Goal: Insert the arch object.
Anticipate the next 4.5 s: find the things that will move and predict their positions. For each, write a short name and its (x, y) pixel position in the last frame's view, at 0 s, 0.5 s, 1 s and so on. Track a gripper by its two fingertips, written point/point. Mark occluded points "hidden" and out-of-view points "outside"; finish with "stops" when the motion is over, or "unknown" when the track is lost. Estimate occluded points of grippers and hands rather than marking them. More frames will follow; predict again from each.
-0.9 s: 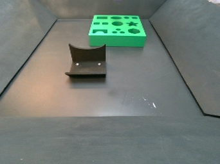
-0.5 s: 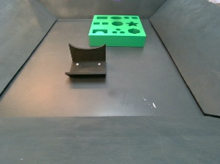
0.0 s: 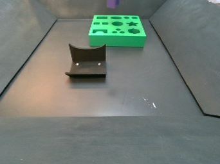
purple arch block: (113, 3) (109, 6) (106, 8) (104, 10) (102, 12) (101, 14) (100, 15) (99, 15) (100, 16) (103, 18)
robot gripper: outside outside outside outside outside outside (92, 1)/(93, 0) (90, 3)/(92, 1) (92, 8)/(93, 6) (96, 14)/(97, 11)

